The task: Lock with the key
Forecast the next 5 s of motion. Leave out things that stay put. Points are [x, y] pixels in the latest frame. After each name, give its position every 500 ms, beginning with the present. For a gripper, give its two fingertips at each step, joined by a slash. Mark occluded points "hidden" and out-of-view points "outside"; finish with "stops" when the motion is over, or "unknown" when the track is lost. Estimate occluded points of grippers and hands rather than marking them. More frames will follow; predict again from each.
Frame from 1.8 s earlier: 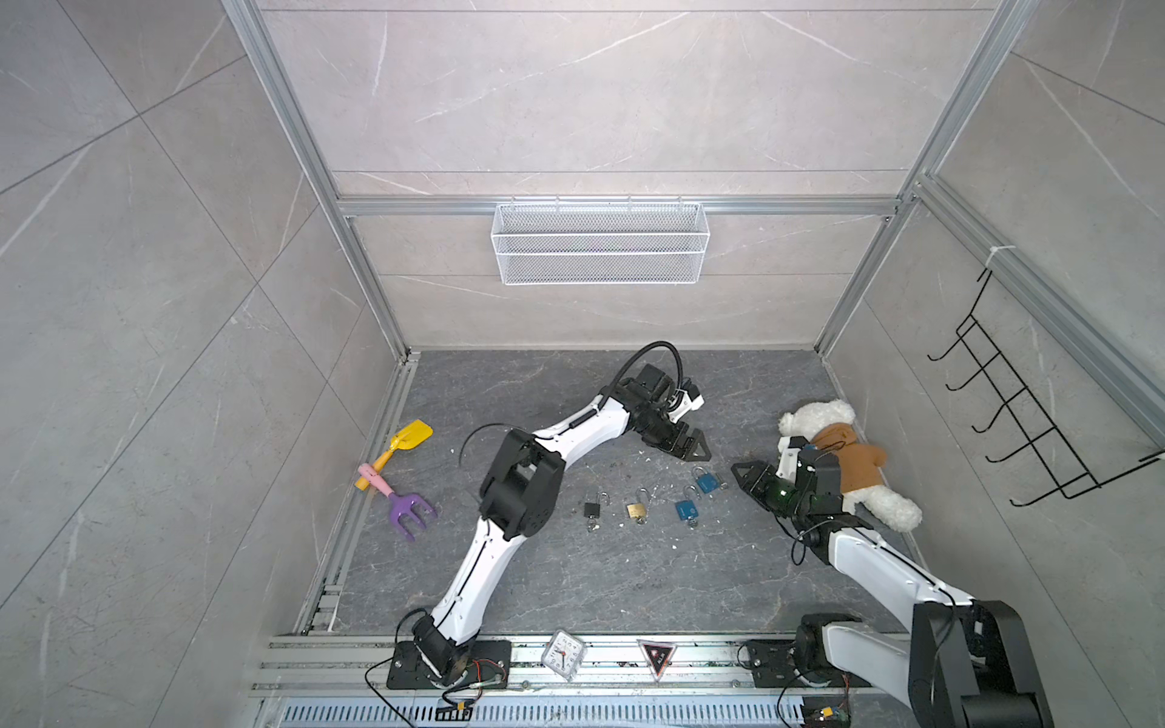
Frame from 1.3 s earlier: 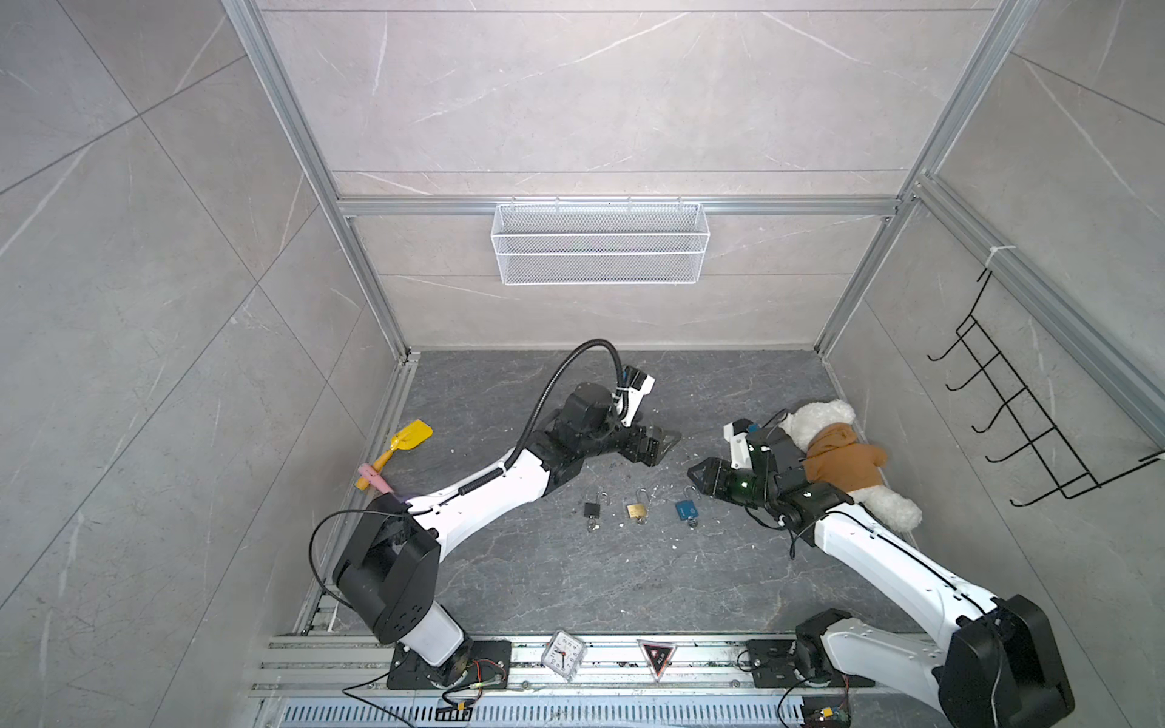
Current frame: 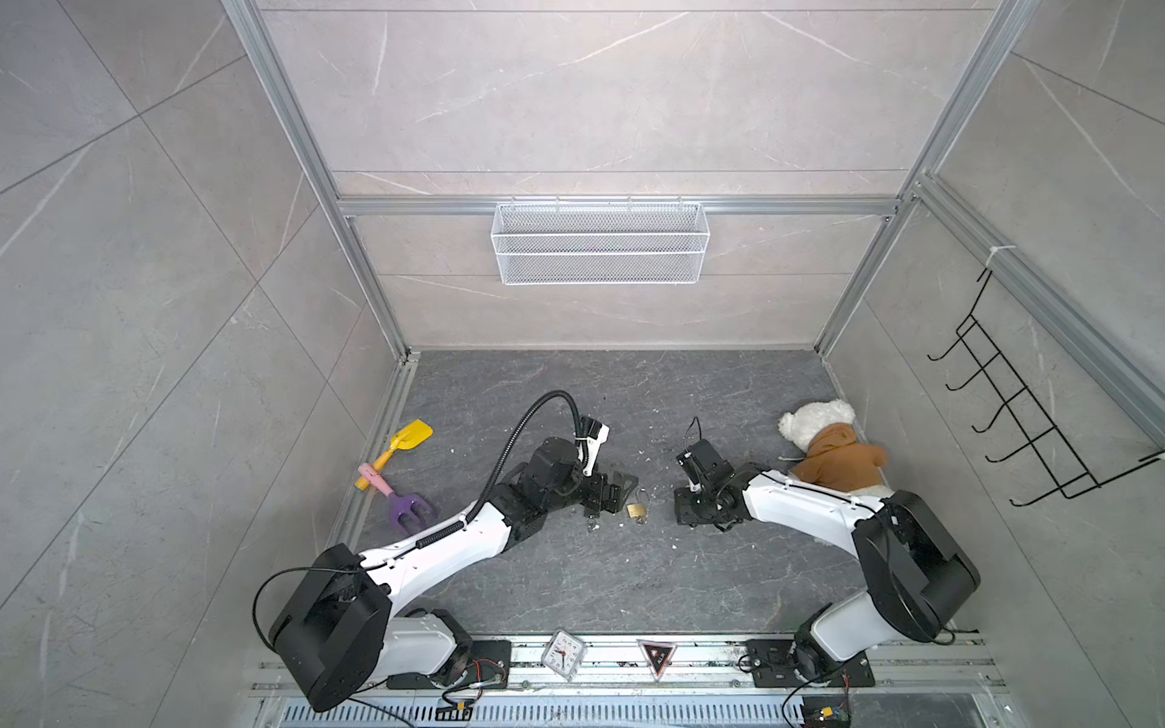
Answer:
blue padlock: hidden hidden hidden hidden hidden hidden hidden [639, 507] [636, 497] [618, 454] [618, 439]
left gripper: [619, 510]/[639, 479] [620, 510]/[641, 479] [621, 510]/[641, 480] [623, 509]/[642, 482] [628, 507]/[644, 484] [630, 505]/[644, 483] [632, 502]/[644, 483] [633, 499]/[643, 485] [632, 493]/[637, 486] [610, 452]/[613, 445] [608, 438]/[611, 431]
right gripper: [681, 499]/[681, 522] [680, 502]/[682, 522] [679, 505]/[681, 522] [670, 504]/[674, 518] [652, 501]/[657, 514] [645, 501]/[650, 515] [638, 502]/[642, 516] [633, 501]/[637, 516] [632, 492]/[636, 512] [648, 453]/[661, 481] [647, 437]/[653, 462]

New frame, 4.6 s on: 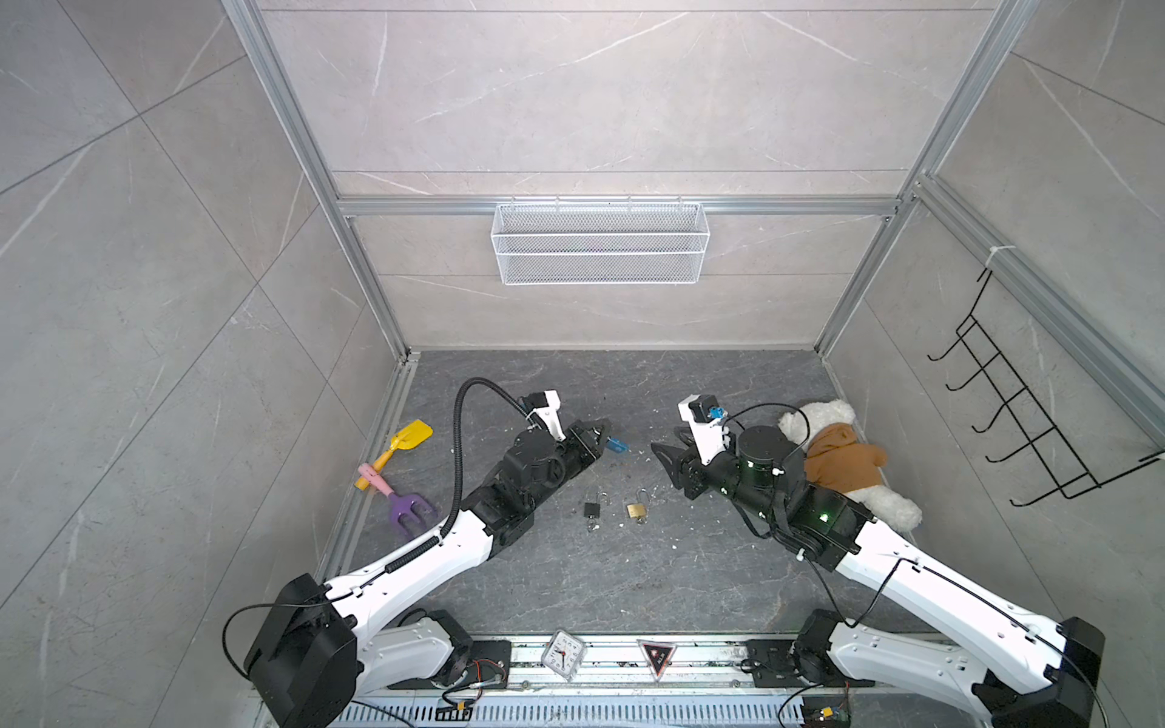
blue padlock: [613, 444] [619, 438] [625, 432] [627, 431] [630, 428] [634, 423] [639, 420] [652, 429] [652, 454] stops
small silver key: [628, 451] [635, 445] [641, 438] hidden hidden hidden hidden hidden [670, 468] [668, 464] [666, 458]
left gripper: [604, 442]/[608, 435] [609, 437]/[611, 430] [613, 432]/[615, 425] [614, 430]/[616, 423] [617, 428]/[619, 418] [619, 427]/[625, 410] [613, 423]/[629, 396] [599, 427]/[618, 393] [601, 457]/[601, 423] [620, 463]/[610, 438] [633, 455]/[622, 439]
right gripper: [652, 444]/[668, 473] [646, 436]/[650, 459] [640, 428]/[632, 445] [634, 426]/[627, 439] [631, 424]/[628, 435] [635, 422]/[631, 431] [641, 420]/[637, 430] [654, 428]/[652, 436] [658, 452]/[658, 460] [652, 461]/[652, 468] [649, 454]/[649, 462]

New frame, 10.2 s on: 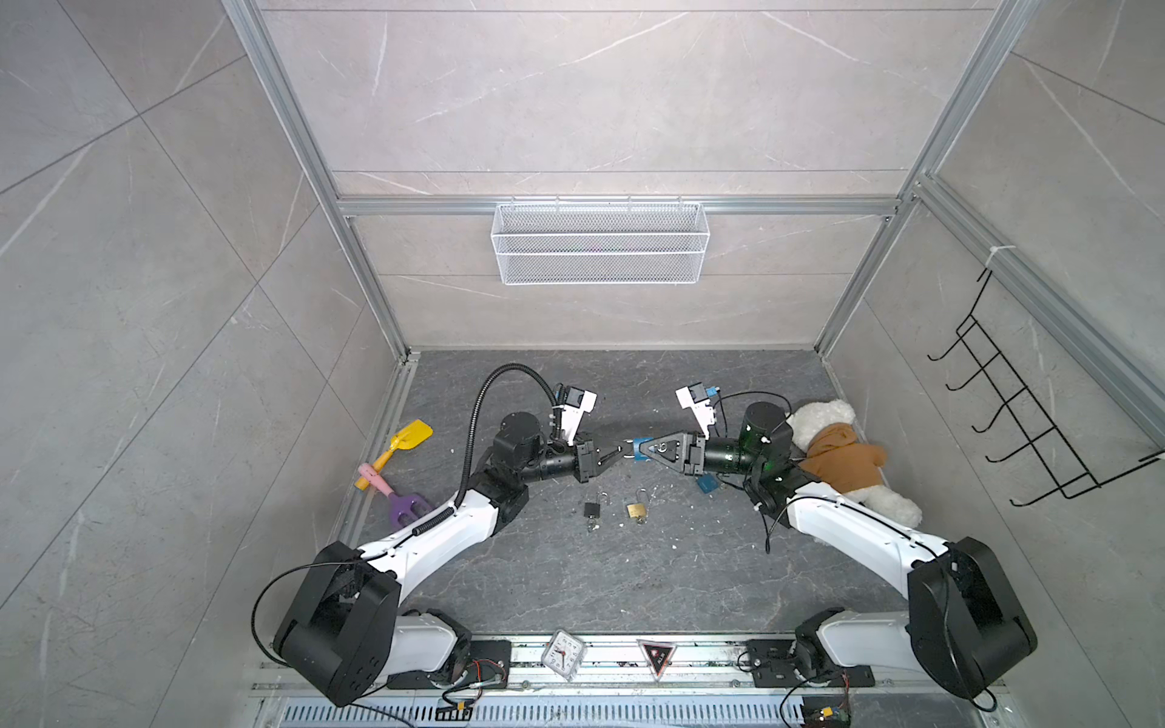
left gripper: [624, 453]/[621, 448] [633, 452]/[628, 443] [638, 454]/[633, 445] [640, 458]/[637, 449] [643, 460]/[641, 451] [643, 458]/[641, 450] [647, 456]/[645, 449] stops

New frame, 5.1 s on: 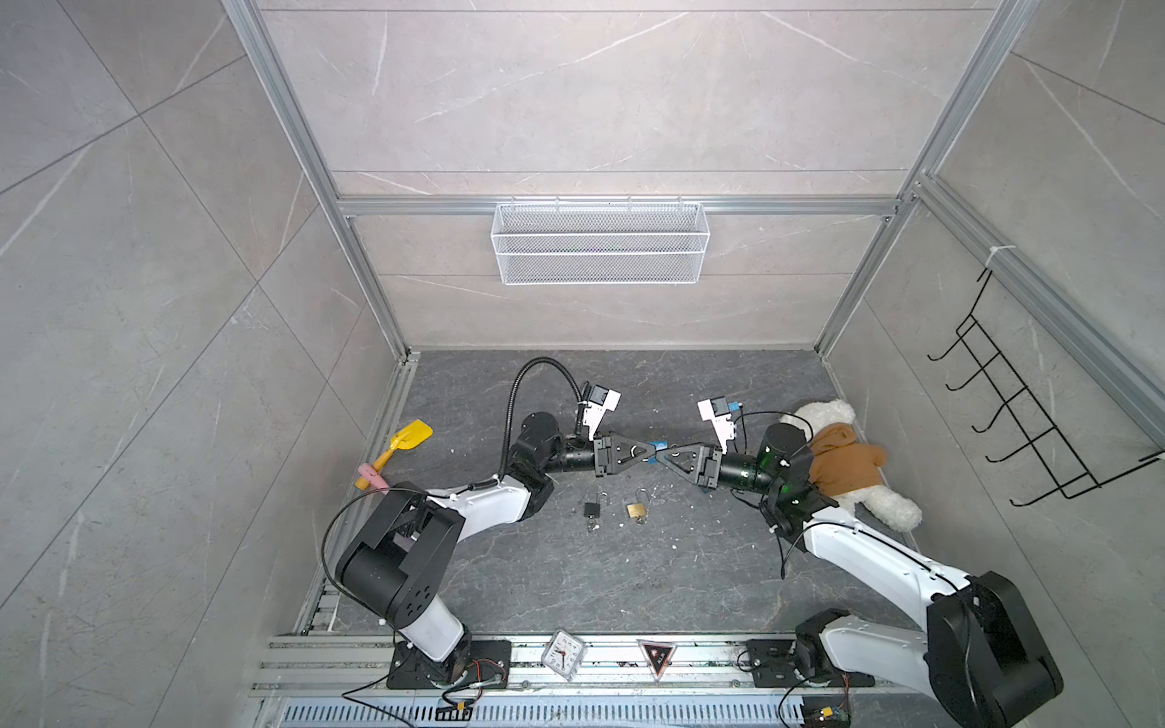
blue padlock: [655, 451] [655, 454] [654, 457] [655, 462] [655, 463] [649, 458] [638, 451] [635, 454] [651, 464] [663, 474] [664, 484]
left gripper: [653, 451]/[652, 444] [653, 454]/[652, 447] [652, 457]/[652, 450] [652, 462]/[652, 455] [652, 463]/[652, 456] [645, 459]/[645, 451] [635, 453]/[633, 446] [629, 456]/[628, 448] [647, 465]/[649, 458] [661, 474]/[664, 468] [662, 484]/[666, 479]
right gripper: [659, 450]/[659, 459] [663, 452]/[663, 460] [666, 454]/[666, 462] [669, 459]/[669, 466] [670, 460]/[670, 468] [675, 456]/[675, 464] [684, 450]/[682, 457] [691, 448]/[690, 455] [697, 460]/[697, 467] [696, 478]/[696, 485] [689, 489]/[689, 496]

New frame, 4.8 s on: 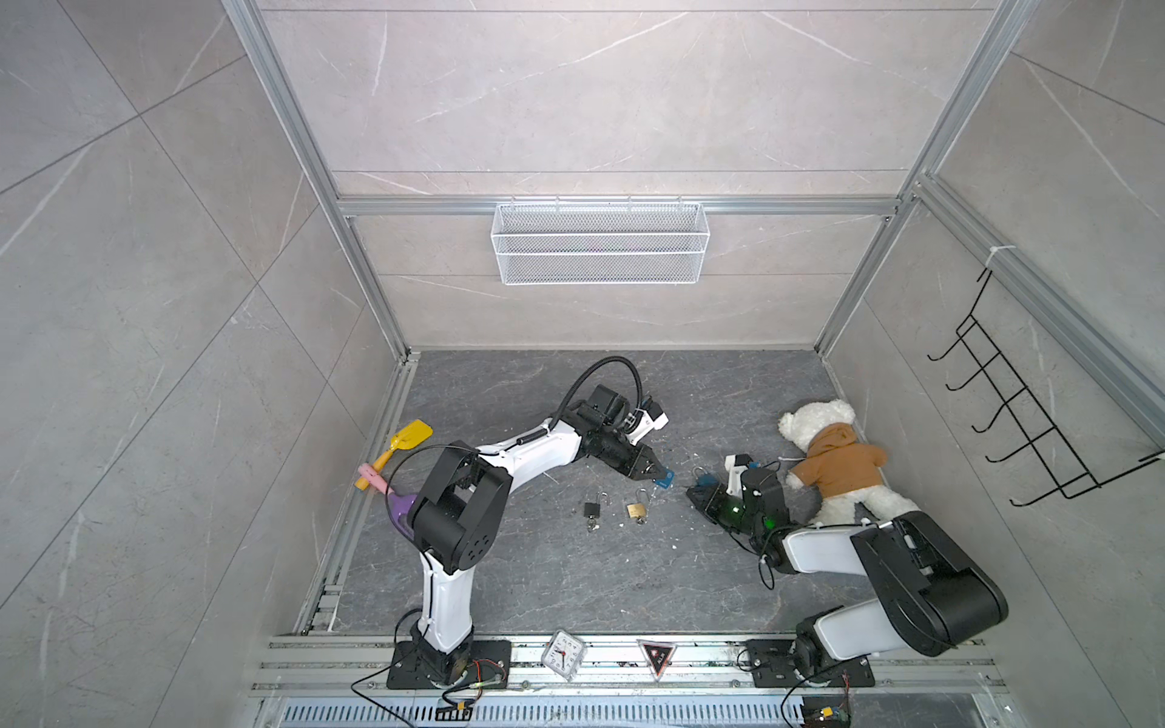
blue padlock: [663, 479] [666, 493] [671, 498] [676, 499] [677, 499] [677, 499] hidden hidden hidden hidden hidden
left gripper: [661, 479]/[664, 473] [664, 493]/[668, 488] [670, 498]/[675, 493] [674, 498]/[682, 493] [671, 490]/[681, 484] [659, 478]/[674, 467] [624, 499]/[642, 477] [597, 523]/[613, 494] [595, 518]/[609, 488] stops
right gripper: [688, 490]/[688, 497] [690, 488]/[690, 495] [695, 489]/[694, 496] [698, 491]/[695, 498] [693, 488]/[690, 496] [679, 480]/[680, 491] [655, 482]/[657, 504] [638, 489]/[638, 517] [632, 493]/[633, 518] stops

